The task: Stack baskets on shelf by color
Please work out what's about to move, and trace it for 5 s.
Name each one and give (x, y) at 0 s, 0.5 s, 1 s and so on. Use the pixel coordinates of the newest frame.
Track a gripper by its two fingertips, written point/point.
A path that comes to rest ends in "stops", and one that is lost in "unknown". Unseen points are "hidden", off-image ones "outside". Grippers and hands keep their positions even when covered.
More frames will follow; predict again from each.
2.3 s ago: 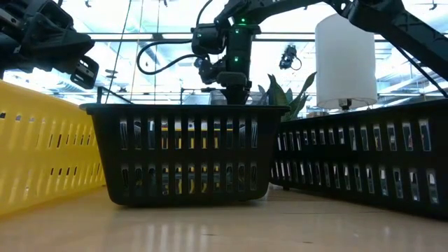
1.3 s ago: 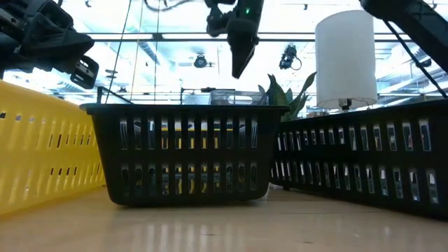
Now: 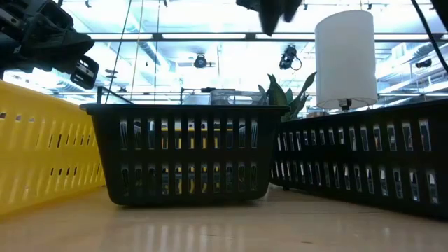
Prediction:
black slotted basket: (186, 154) (186, 154) (186, 154) (186, 154) (186, 154) (186, 154) (186, 154) (186, 154) (186, 154) (192, 154) (195, 154)
black slotted basket: (371, 156) (371, 156) (371, 156) (371, 156) (370, 156) (370, 157) (370, 157) (370, 157) (368, 157) (363, 113) (357, 68)
robot's right gripper: (290, 18)/(270, 34) (412, 1)/(353, 30) outside outside outside outside/(432, 133) outside outside outside outside outside

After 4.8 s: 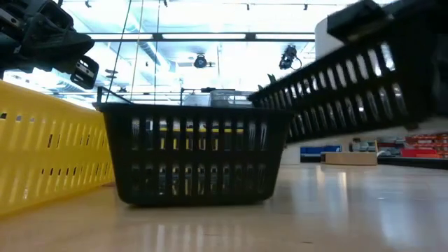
black slotted basket: (195, 154) (195, 154) (195, 154) (195, 154) (195, 154) (195, 154) (202, 155) (234, 159) (248, 159) (250, 157) (249, 155)
black slotted basket: (361, 87) (334, 53) (284, 35) (228, 20) (211, 21) (222, 34) (224, 65) (239, 81) (246, 100) (250, 131) (251, 146)
robot's right gripper: outside (423, 44)/(422, 44) (318, 12)/(318, 12) outside outside (207, 23)/(207, 24) (212, 86)/(212, 86) (256, 136)/(256, 136) (270, 125)/(266, 124) (271, 88)/(260, 93) (246, 28)/(235, 39)

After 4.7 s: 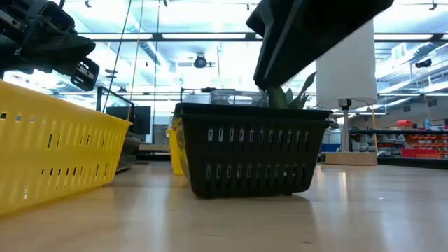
robot's left gripper: (94, 46)/(90, 42) (94, 46)/(91, 43) (94, 45)/(91, 43) (94, 46)/(91, 43) (94, 46)/(90, 42) (94, 46)/(91, 42) (94, 46)/(91, 43) (98, 9)/(95, 5) (105, 38)/(105, 37) outside outside
robot's right gripper: (273, 81)/(260, 87) (246, 6)/(235, 18) (298, 41)/(286, 45) (334, 45)/(322, 50) outside outside outside outside outside outside outside

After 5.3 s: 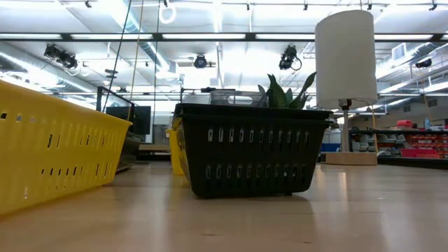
yellow slotted basket: hidden hidden hidden hidden hidden (8, 27) (39, 30) (56, 42) (50, 59) (42, 84) (43, 125)

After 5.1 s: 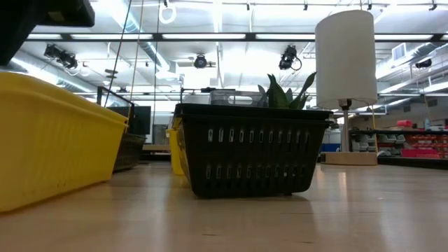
yellow slotted basket: (43, 147) (44, 147) (50, 142) (95, 62) (127, 63) (157, 86) (186, 108) (180, 128) (178, 147) (178, 147) (169, 141)
yellow slotted basket: (43, 134) (44, 134) (50, 130) (95, 52) (127, 56) (157, 80) (187, 104) (180, 124) (178, 143) (178, 143) (169, 138)
yellow slotted basket: (204, 152) (204, 152) (204, 152) (204, 152) (198, 152) (190, 151) (182, 151) (179, 151) (178, 151) (178, 151) (169, 146)
robot's left gripper: outside outside outside outside (163, 11)/(162, 9) (198, 49)/(198, 48) (190, 105)/(190, 104) (186, 112)/(186, 112) (187, 118)/(187, 117) (183, 143)/(182, 145) (168, 138)/(168, 138)

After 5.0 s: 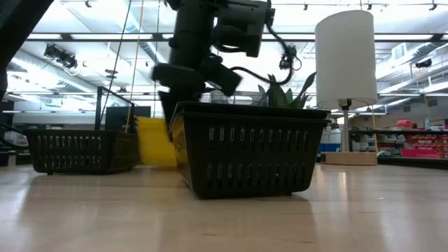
yellow slotted basket: (169, 141) (161, 103) (173, 106) (179, 114) (189, 125) (190, 130) stops
yellow slotted basket: (169, 138) (160, 99) (173, 103) (179, 110) (189, 122) (190, 127) stops
yellow slotted basket: (169, 146) (161, 108) (173, 111) (179, 118) (189, 129) (190, 134) stops
robot's left gripper: (168, 138)/(168, 138) (161, 92)/(161, 92) (178, 97)/(178, 97) (181, 106)/(181, 106) (190, 120)/(190, 120) (184, 116)/(184, 118) (168, 89)/(168, 85) (157, 65)/(152, 58) (160, 42)/(150, 40) (119, 69)/(109, 67) (93, 113)/(87, 110)

